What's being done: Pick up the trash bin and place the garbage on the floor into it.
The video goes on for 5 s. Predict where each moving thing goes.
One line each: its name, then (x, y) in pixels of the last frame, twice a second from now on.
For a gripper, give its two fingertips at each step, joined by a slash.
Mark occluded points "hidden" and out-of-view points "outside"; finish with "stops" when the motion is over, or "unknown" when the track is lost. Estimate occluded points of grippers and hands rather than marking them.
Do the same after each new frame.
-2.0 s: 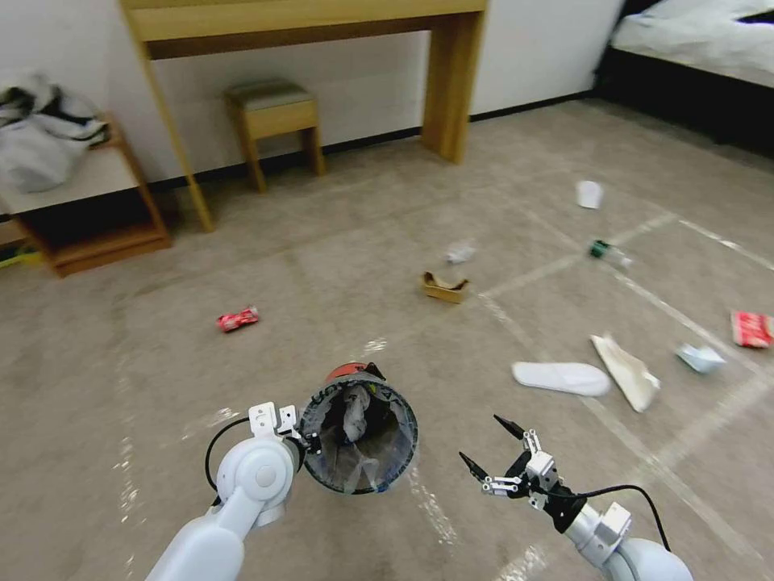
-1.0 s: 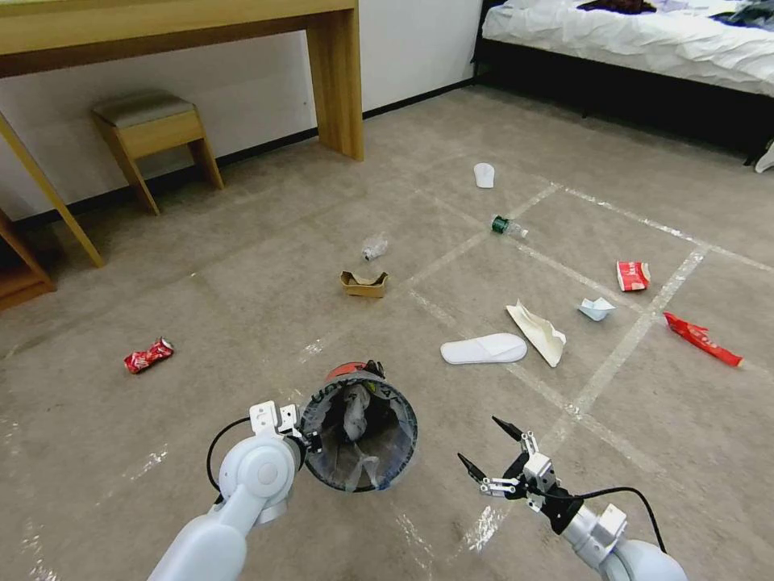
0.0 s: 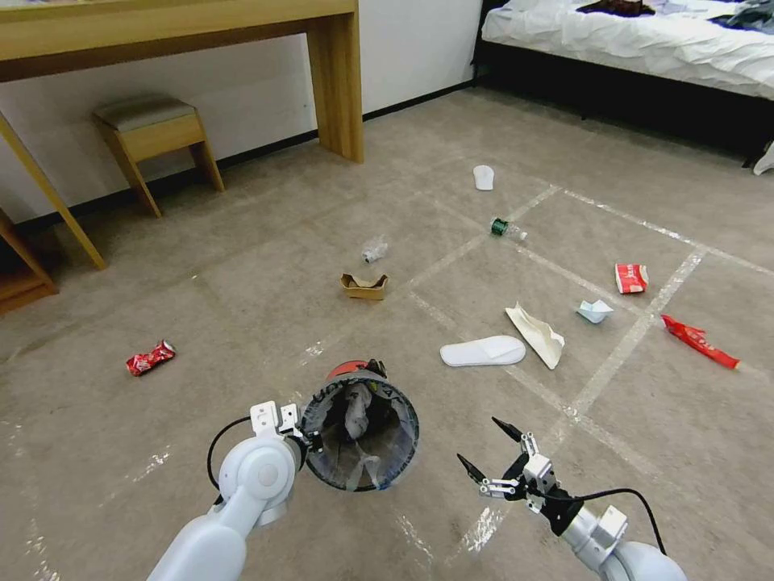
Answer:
cream paper tissue: (537, 335) (536, 337) (537, 335) (538, 334) (539, 332) (539, 331) (541, 337) (548, 363) (555, 387) (555, 385) (549, 397)
white slipper: (483, 351) (483, 352) (483, 351) (484, 350) (484, 348) (485, 347) (485, 353) (489, 381) (493, 407) (492, 404) (485, 416)

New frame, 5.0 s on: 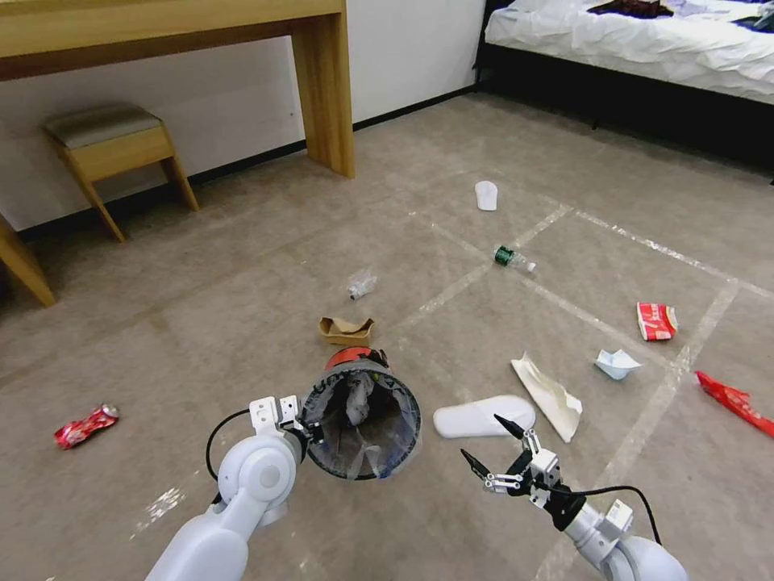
red trash bin with liner: (362, 415) (360, 414) (346, 405) (328, 394) (331, 393) (333, 396) stops
cream paper tissue: (549, 397) (521, 425) (525, 424) stops
white slipper: (485, 416) (454, 452) stops
robot's left gripper: (314, 427)/(314, 426) (313, 425)/(313, 425) (296, 416)/(296, 416) (282, 403)/(282, 403) (284, 404)/(284, 404) (286, 408)/(286, 408) (290, 410)/(290, 410) (292, 413)/(293, 413) stops
robot's right gripper: (498, 418)/(465, 452) (512, 411)/(478, 443) (536, 386)/(504, 414) (537, 371)/(507, 387) (529, 378)/(500, 390) (534, 397)/(507, 407) (572, 413)/(543, 419) (560, 427)/(535, 426) (538, 417)/(513, 414) (539, 418)/(513, 416) (531, 419)/(518, 418)

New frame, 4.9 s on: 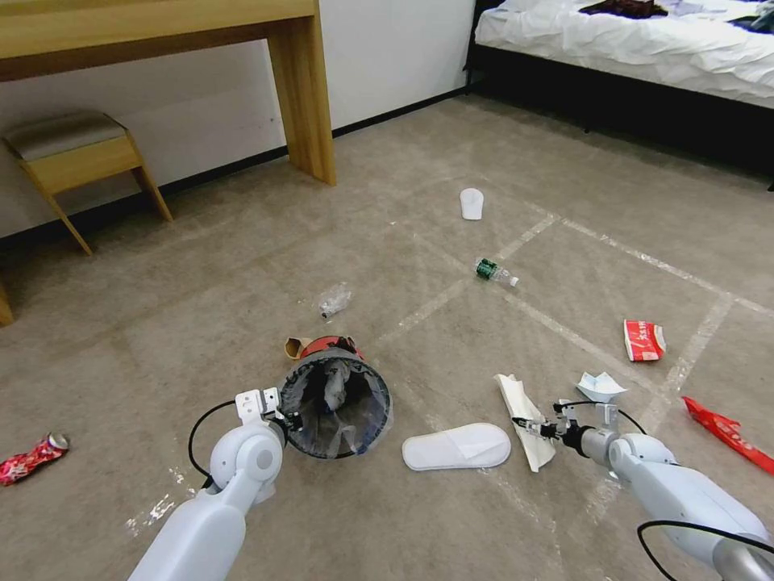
red trash bin with liner: (335, 399) (338, 401) (346, 405) (354, 405) (364, 407) (369, 409) (369, 415) (371, 410) (387, 397) (408, 392) (419, 407)
cream paper tissue: (526, 422) (531, 420) (546, 398) (540, 365) (498, 348) (456, 353) (439, 337) (427, 335) (412, 358) (398, 387) (388, 388)
robot's left gripper: (291, 416)/(291, 416) (295, 417)/(295, 417) (303, 417)/(303, 417) (308, 418)/(308, 418) (315, 423)/(316, 423) (318, 422)/(319, 422) (318, 428)/(318, 428) (323, 422)/(323, 421) (341, 408)/(342, 408) (358, 403)/(358, 403) (370, 423)/(370, 423)
robot's right gripper: (532, 419)/(516, 418) (532, 417)/(531, 417) (548, 402)/(547, 402) (544, 361)/(543, 361) (487, 357)/(487, 358) (458, 368)/(458, 369) (444, 357)/(444, 357) (435, 358)/(435, 359) (421, 389)/(421, 389) (406, 417)/(406, 417) (394, 406)/(394, 407)

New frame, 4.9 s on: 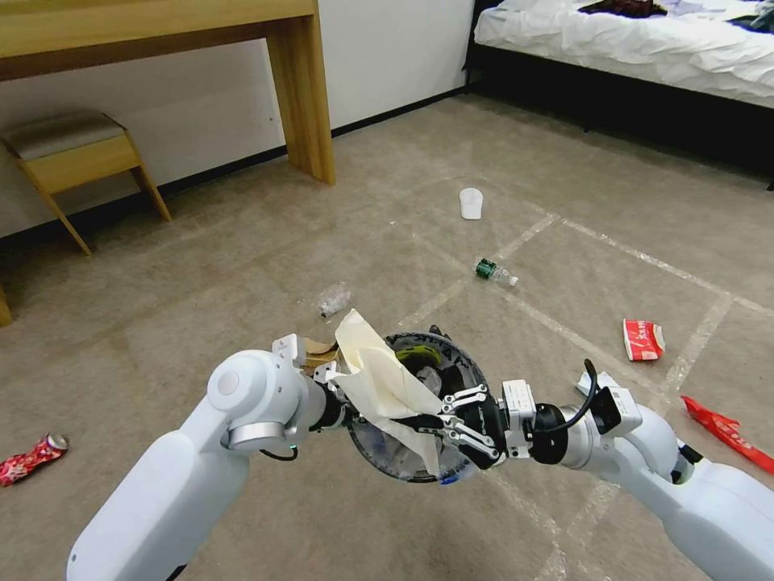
red trash bin with liner: (418, 405) (421, 412) (423, 418) (423, 419) (422, 419) (410, 418) (384, 413) (358, 409) (346, 403) (344, 397) (339, 392)
cream paper tissue: (388, 389) (388, 385) (388, 382) (400, 424) (408, 457) (398, 455) (376, 448) (355, 442) (345, 435) (343, 429) (339, 423)
robot's left gripper: (369, 421)/(369, 421) (368, 432)/(368, 432) (369, 432)/(369, 432) (370, 436)/(370, 436) (368, 433)/(368, 433) (365, 436)/(365, 436) (321, 441)/(321, 441) (307, 434)/(307, 434) (296, 418)/(296, 418) (303, 418)/(303, 417) (296, 412)/(296, 412)
robot's right gripper: (397, 410)/(397, 411) (393, 400)/(393, 401) (397, 399)/(396, 407) (399, 380)/(398, 430) (408, 370)/(408, 447) (415, 364)/(416, 446) (450, 303)/(435, 367) (471, 294)/(451, 337) (491, 337)/(470, 360) (465, 377)/(445, 397) (472, 391)/(452, 408)

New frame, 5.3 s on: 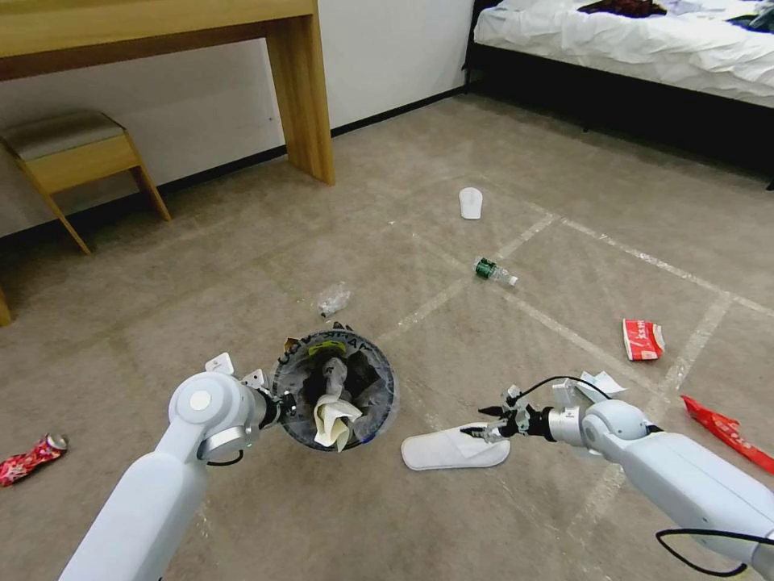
robot's right gripper: (482, 410)/(463, 429) (492, 436)/(487, 466) (508, 437)/(505, 468) (526, 427)/(520, 456) (527, 408)/(516, 434) (496, 403)/(484, 429) (464, 417)/(453, 445) (466, 431)/(457, 460) (456, 428)/(445, 457) (455, 425)/(446, 455) (449, 435)/(442, 467)

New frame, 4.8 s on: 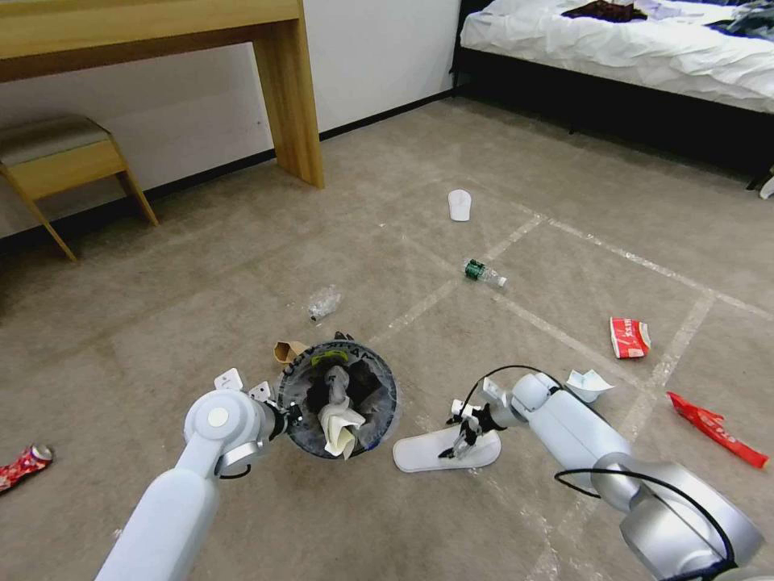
red trash bin with liner: (339, 398) (342, 399) (342, 399) (342, 401) (344, 403) (345, 405) (348, 407) (352, 410) (354, 407) (359, 401) (364, 398)
cream paper tissue: (340, 431) (342, 431) (342, 431) (341, 432) (342, 434) (344, 435) (346, 437) (350, 440) (354, 438) (362, 436) (368, 436)
white slipper: (447, 449) (453, 458) (457, 461) (458, 463) (463, 462) (468, 464) (483, 455) (489, 426) (506, 387) (489, 324) (469, 292)
robot's left gripper: (299, 422)/(299, 422) (302, 422)/(302, 422) (301, 422)/(302, 422) (301, 425)/(301, 425) (302, 425)/(302, 425) (304, 426)/(304, 426) (306, 427)/(306, 427) (310, 429)/(311, 429) (310, 431)/(310, 431) (321, 425)/(321, 425) (331, 428)/(331, 428)
robot's right gripper: (450, 431)/(442, 462) (454, 441)/(447, 473) (460, 446)/(455, 471) (462, 449)/(459, 462) (461, 456)/(461, 456) (464, 457)/(463, 457) (483, 442)/(483, 443) (488, 414)/(488, 414) (501, 388)/(501, 388) (499, 310)/(499, 310) (451, 266)/(451, 267)

